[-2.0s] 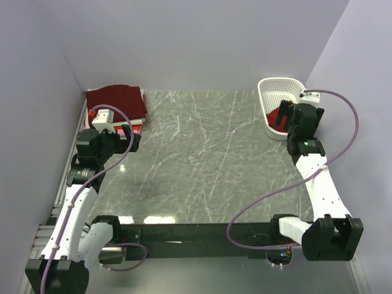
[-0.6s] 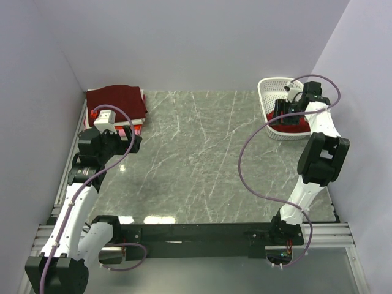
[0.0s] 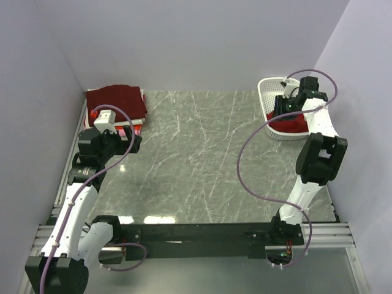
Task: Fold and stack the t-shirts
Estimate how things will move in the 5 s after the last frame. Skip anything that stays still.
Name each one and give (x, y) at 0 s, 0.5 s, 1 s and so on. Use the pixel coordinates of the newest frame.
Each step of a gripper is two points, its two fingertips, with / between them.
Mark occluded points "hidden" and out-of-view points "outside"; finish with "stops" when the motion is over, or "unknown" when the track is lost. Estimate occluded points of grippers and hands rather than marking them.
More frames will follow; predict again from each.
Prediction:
red t-shirt: (288, 119) (288, 119) (277, 115) (268, 110) (246, 119) (232, 141) (219, 142) (207, 165) (200, 180) (199, 184) (199, 184)
white perforated basket: (285, 108) (285, 108) (285, 110) (283, 112) (278, 115) (273, 119) (271, 121) stops
robot's right gripper: (271, 120)/(276, 120) (274, 122)/(274, 122) (289, 89)/(289, 89) (267, 62)/(267, 62) (238, 77)/(238, 77) (219, 98)/(219, 98) (215, 80)/(215, 80) (205, 86)/(205, 86) (194, 118)/(194, 118) (227, 137)/(236, 128) (235, 115)/(248, 113)

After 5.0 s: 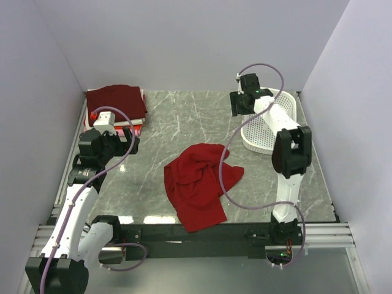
red t-shirt: (199, 184) (199, 184) (199, 184) (199, 184) (199, 184) (199, 184) (199, 184) (199, 184) (199, 184) (217, 159) (233, 134)
white perforated basket: (269, 121) (270, 121) (276, 114) (290, 109) stops
robot's left gripper: (118, 140)/(138, 139) (119, 140)/(139, 139) (119, 140)/(139, 139) (119, 141)/(139, 140) (133, 143)/(150, 144) (172, 163)/(183, 169) (190, 171)/(201, 179) (187, 170)/(196, 175) (192, 170)/(193, 171) (217, 133)/(218, 133) (221, 124)/(221, 124)
robot's right gripper: (234, 114)/(247, 112) (242, 121)/(247, 121) (252, 120)/(254, 119) (265, 114)/(267, 113) (263, 113)/(276, 109) (244, 105)/(257, 96) (222, 155)/(225, 146) (211, 165)/(214, 158) (210, 159)/(210, 159) (231, 117)/(231, 117) (240, 75)/(240, 75)

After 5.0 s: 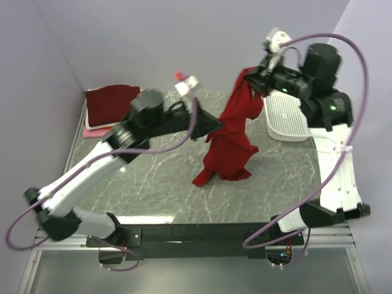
red t-shirt: (233, 134) (186, 175) (181, 191) (181, 191) (181, 191) (185, 183) (199, 160) (207, 151) (207, 151) (207, 156) (207, 165)
robot's left gripper: (220, 124)/(221, 124) (144, 175)/(150, 171) (143, 172)/(158, 164) (157, 174)/(175, 174) (156, 190)/(172, 187) (163, 193)/(165, 193) (162, 159)/(171, 158) (163, 170)/(176, 167) (177, 162)/(187, 157) (192, 169)/(192, 169) (169, 195)/(177, 193)
robot's right gripper: (240, 75)/(240, 75) (153, 143)/(158, 134) (209, 149)/(212, 140) (217, 159)/(222, 153) (215, 160)/(220, 155) (217, 155)/(217, 155) (237, 102)/(244, 96) (231, 139)/(236, 132) (215, 154)/(218, 148) (220, 150)/(224, 144) (215, 155)/(218, 148)

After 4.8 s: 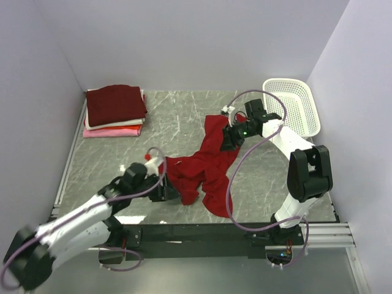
red t-shirt: (207, 165) (207, 165) (207, 165) (207, 165) (208, 161) (196, 158) (186, 159) (184, 162) stops
robot's left gripper: (174, 197)/(181, 196) (161, 191)/(173, 182) (170, 179)/(181, 174) (173, 184)/(177, 183) (173, 180)/(173, 180) (173, 188)/(174, 188) (164, 188)/(172, 185) (184, 144)/(198, 146) (195, 146)/(207, 150) (196, 148)/(202, 151) (194, 152)/(194, 152)
robot's right gripper: (219, 150)/(223, 144) (201, 167)/(203, 157) (204, 170)/(207, 160) (203, 169)/(203, 167) (211, 155)/(211, 155) (170, 106)/(171, 105) (178, 125)/(182, 115) (224, 134)/(229, 130) (224, 145)/(229, 141) (220, 146)/(225, 143) (221, 150)/(221, 150)

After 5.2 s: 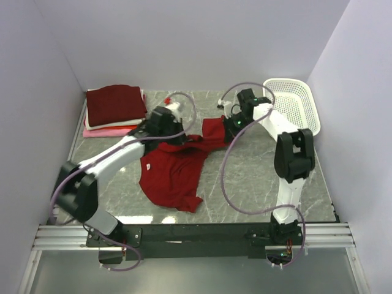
red t-shirt: (181, 165) (191, 141) (183, 145) (181, 144) (182, 146) (183, 146) (185, 145) (195, 150) (212, 160) (214, 168) (214, 168)
robot's left gripper: (187, 139)/(187, 139) (160, 108)/(160, 108) (156, 95)/(156, 95) (156, 86)/(156, 86) (151, 89)/(157, 86) (190, 147)/(201, 152) (202, 185)/(211, 194) (202, 208)/(202, 208) (176, 221)/(184, 226) (165, 172)/(183, 171) (147, 173)/(158, 167)
robot's right gripper: (225, 142)/(225, 142) (204, 90)/(210, 84) (212, 122)/(220, 114) (211, 137)/(217, 130) (216, 130)/(216, 130) (222, 115)/(222, 115) (226, 112)/(226, 112) (230, 93)/(230, 93) (227, 74)/(234, 70) (232, 123)/(239, 115) (238, 162)/(242, 154)

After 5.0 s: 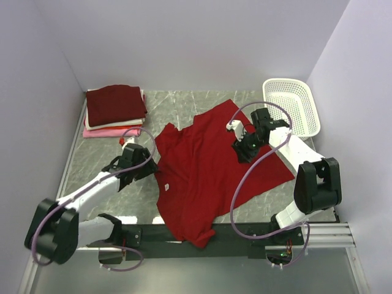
red t-shirt: (214, 168) (213, 169) (208, 170) (204, 171) (204, 171) (206, 172) (211, 175) (214, 176) stops
robot's left gripper: (147, 172)/(158, 167) (158, 169)/(159, 168) (137, 164)/(137, 164) (125, 178)/(132, 165) (130, 157)/(146, 150) (131, 152)/(146, 145) (142, 136)/(153, 131) (155, 122)/(162, 121) (158, 121)/(165, 121) (161, 119)/(166, 119) (164, 119)/(169, 120)
robot's right gripper: (238, 162)/(243, 154) (237, 163)/(241, 157) (244, 160)/(249, 154) (249, 154)/(254, 148) (256, 157)/(262, 152) (260, 158)/(260, 158) (280, 175)/(283, 173) (267, 168)/(271, 164) (257, 162)/(261, 158) stops

